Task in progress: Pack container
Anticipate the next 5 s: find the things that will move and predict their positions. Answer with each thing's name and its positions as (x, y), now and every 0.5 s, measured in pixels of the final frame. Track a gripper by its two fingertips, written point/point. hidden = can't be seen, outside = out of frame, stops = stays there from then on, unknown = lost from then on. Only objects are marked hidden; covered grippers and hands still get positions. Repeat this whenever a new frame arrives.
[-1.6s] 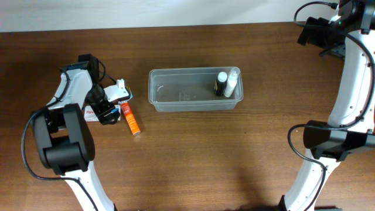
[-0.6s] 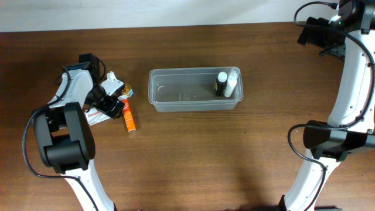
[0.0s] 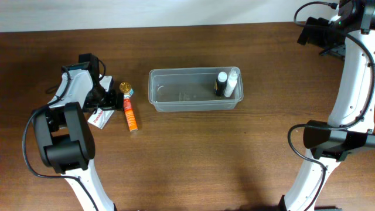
white Panadol box: (105, 111) (98, 113) (93, 115) (94, 117) (101, 93) (136, 66) (184, 68) (189, 80) (189, 87) (190, 90) (190, 91)
robot's left gripper: (98, 112)/(123, 110) (90, 114)/(111, 111) (91, 111)/(101, 110) (92, 115)/(102, 113) (91, 95)/(101, 94) (129, 47)/(140, 50) (196, 54)/(200, 64) (194, 73)/(197, 82) (194, 80)/(196, 89) stops

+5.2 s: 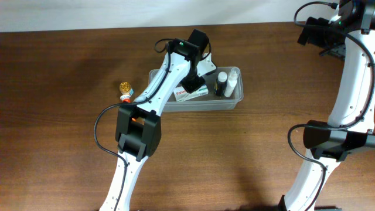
small gold-lidded jar: (126, 90) (126, 90) (126, 90) (126, 90) (126, 90) (126, 90) (126, 90) hidden hidden (125, 88) (122, 73)
robot's left gripper: (191, 84)/(195, 89) (182, 87)/(185, 88) (181, 88)/(181, 88) (152, 67)/(175, 72) (107, 66)/(136, 66) (112, 79)/(137, 77) (118, 86)/(140, 84) (121, 91)/(141, 89) (123, 93)/(134, 92) (122, 92)/(132, 92) (117, 72)/(128, 72)

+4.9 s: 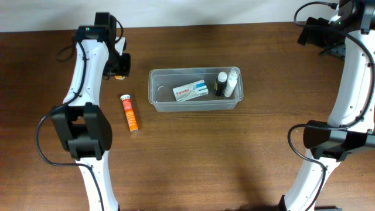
small gold-lidded jar: (120, 73) (142, 75) (156, 78) (160, 84) (162, 88) (160, 88) (157, 88) stops
clear plastic container: (196, 89) (196, 89) (196, 89) (193, 89) (191, 89) (190, 89) (187, 89) stops
dark bottle with white cap: (220, 84) (220, 84) (220, 84) (218, 84) (216, 84) (214, 84) stops
white spray bottle: (231, 83) (231, 83) (231, 83) (229, 83) (227, 83) (225, 83) stops
robot's left gripper: (117, 74)/(128, 75) (144, 71)/(154, 76) (154, 73)/(164, 78) (159, 83)/(168, 87) (160, 87)/(169, 91) (159, 87)/(168, 91) (154, 85)/(164, 91) (153, 85)/(164, 91) (146, 69)/(162, 75) (120, 68)/(144, 71) (99, 93)/(124, 88)

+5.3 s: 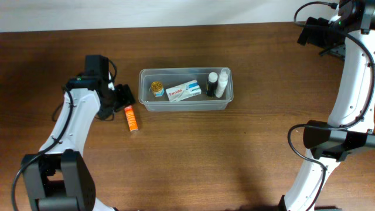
orange tube with white cap: (129, 113) (129, 113) (129, 113) (129, 113) (128, 114) (137, 108) (155, 96) (170, 86) (175, 88) (178, 90) (178, 98)
robot's left gripper: (113, 111)/(133, 101) (113, 114)/(132, 104) (116, 116)/(135, 109) (120, 117)/(139, 112) (126, 115)/(132, 114) (124, 103)/(130, 102) (124, 72)/(131, 73) (173, 83)/(177, 89) (176, 82)/(178, 89) (181, 86)/(181, 92) (179, 95)/(180, 100)

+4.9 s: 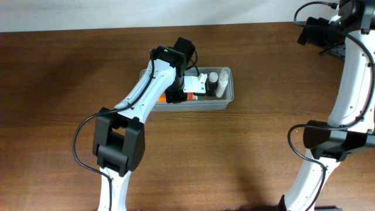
orange tube with white cap: (178, 97) (178, 107) stops
robot's left gripper: (179, 95)/(180, 100) (179, 93)/(180, 102) (172, 75)/(179, 98) (142, 69)/(166, 94) (136, 85)/(161, 108) (135, 64)/(165, 85) (117, 91)/(148, 106) (113, 123)/(144, 134) (109, 127)/(141, 137) (111, 130)/(142, 140) (111, 130)/(142, 140)

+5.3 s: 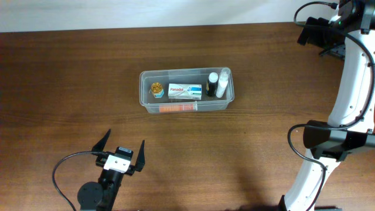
robot's right gripper: (302, 41)/(334, 53) (299, 41)/(330, 52) (303, 27)/(340, 39) (303, 43)/(344, 46) (278, 100)/(317, 93) (266, 123)/(302, 114) (264, 123)/(300, 115) (262, 124)/(297, 116) (257, 127)/(289, 119) (258, 129)/(288, 126) (259, 129)/(289, 126)

